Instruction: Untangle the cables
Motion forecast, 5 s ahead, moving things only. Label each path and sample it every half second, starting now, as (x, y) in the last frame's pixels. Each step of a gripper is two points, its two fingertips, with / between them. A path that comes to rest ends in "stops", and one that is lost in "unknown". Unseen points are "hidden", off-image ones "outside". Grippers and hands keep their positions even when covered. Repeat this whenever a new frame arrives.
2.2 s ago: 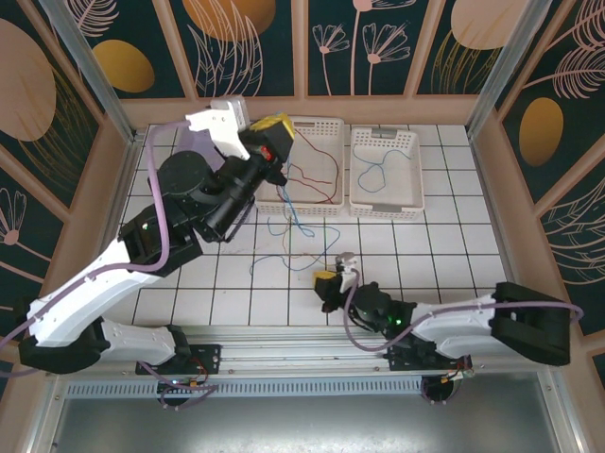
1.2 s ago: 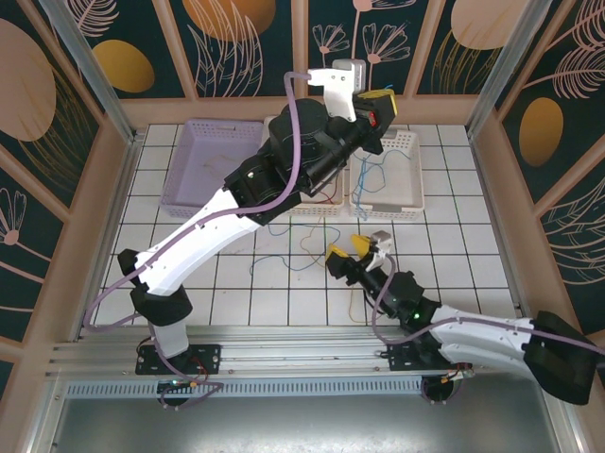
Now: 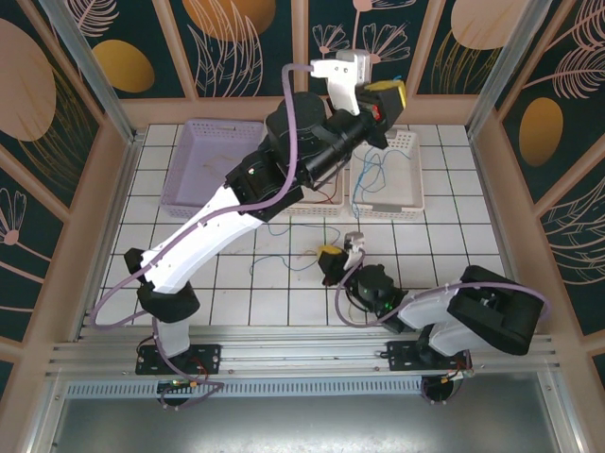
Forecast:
blue cable: (368, 170) (402, 157) (398, 160) (390, 171) (383, 181) stops
yellow cable: (333, 271) (355, 275) (359, 282) (370, 275) (380, 268) (375, 237) (362, 224) (323, 181) (281, 136) (254, 132) (236, 155)
blue cable: (298, 246) (300, 253) (308, 268) (316, 273) (324, 278) (346, 292) (344, 296) (345, 294) stops
robot's left gripper: (399, 85)/(399, 85) (415, 67)/(415, 67) (404, 79)/(404, 79) (396, 112)/(398, 113) (380, 129)/(403, 135) (332, 136)/(353, 150) (359, 214)/(367, 242) (355, 219)/(355, 219) (273, 118)/(273, 118) (206, 66)/(206, 66) (198, 92)/(198, 92)
robot's right gripper: (321, 247)/(322, 246) (350, 251)/(350, 251) (360, 262)/(360, 262) (365, 256)/(365, 256) (394, 224)/(394, 224) (390, 186)/(390, 185) (367, 173)/(367, 173) (365, 179)/(366, 179) (359, 206)/(383, 206) (358, 259)/(384, 264) (355, 267)/(379, 271)

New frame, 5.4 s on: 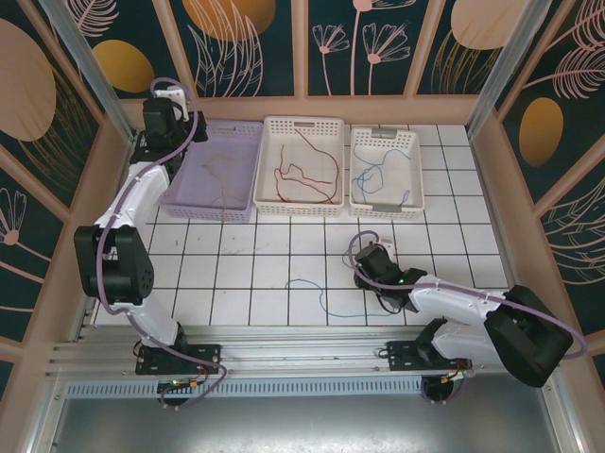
blue cable: (347, 291) (346, 290) (346, 289) (346, 289) (346, 289) (335, 294) (345, 239) (361, 169) (377, 128) (376, 135) (376, 148)
robot's left gripper: (198, 115)/(198, 115) (212, 153)/(212, 153) (208, 163)/(228, 157) (193, 149)/(219, 136) (190, 164)/(217, 150) (184, 189)/(213, 177) (182, 188)/(212, 176) (182, 189)/(212, 177) (184, 189)/(214, 178) (188, 192)/(217, 182) (196, 219)/(224, 206)
robot's right gripper: (361, 270)/(370, 272) (362, 266)/(362, 266) (363, 242)/(363, 242) (364, 237)/(365, 238) (352, 272)/(372, 272) (357, 273)/(358, 273) (354, 250)/(354, 250) (357, 146)/(358, 146) (405, 52)/(405, 52) (402, 61)/(403, 61) (401, 93)/(401, 93)

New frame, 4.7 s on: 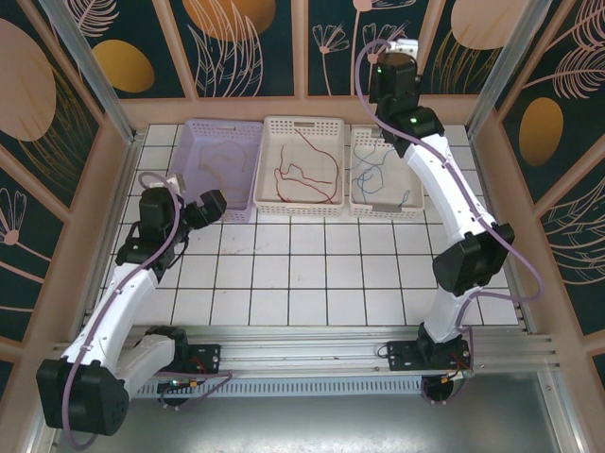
yellow cable: (226, 176) (226, 176) (226, 176) (226, 176) (226, 176) (226, 176) (226, 176) (226, 174) (224, 169) (223, 163) (222, 163)
blue cable: (373, 142) (380, 150) (391, 153) (400, 155) (389, 160) stops
robot's left gripper: (190, 208)/(218, 196) (199, 223)/(226, 210) (203, 226)/(230, 213) (204, 227)/(231, 214) (204, 226)/(230, 213) (208, 217)/(233, 203) (216, 213)/(240, 204) (230, 211)/(237, 209) (232, 190)/(232, 190) (229, 173)/(229, 173) (232, 187)/(232, 187)
robot's right gripper: (398, 74)/(399, 74) (413, 94)/(413, 94) (449, 49)/(449, 49) (430, 87)/(430, 87) (406, 117)/(406, 117) (380, 149)/(400, 153) (375, 138)/(409, 145) (372, 146)/(407, 150) (377, 148)/(412, 154) (374, 152)/(408, 157) (370, 154)/(403, 158)

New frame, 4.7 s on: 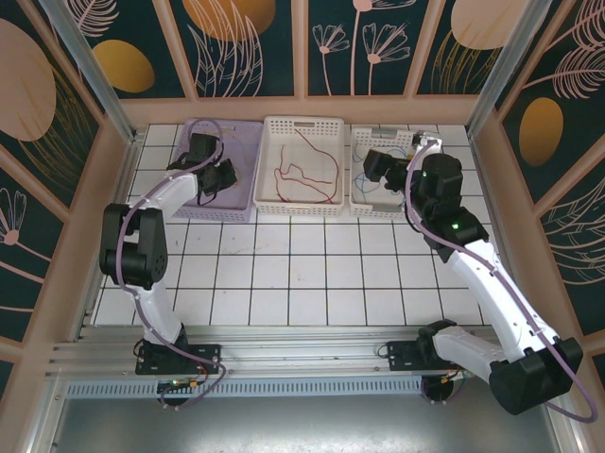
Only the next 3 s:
robot's left gripper: (229, 179)/(229, 179) (232, 189)/(232, 189) (218, 182)/(236, 175) (190, 157)/(221, 145) (155, 215)/(188, 201) (152, 223)/(184, 209) (156, 217)/(189, 207)
robot's right gripper: (373, 152)/(406, 157) (368, 154)/(402, 158) (367, 156)/(401, 160) (375, 158)/(410, 162) (405, 195)/(438, 206) (408, 207)/(441, 213) (413, 204)/(445, 210)

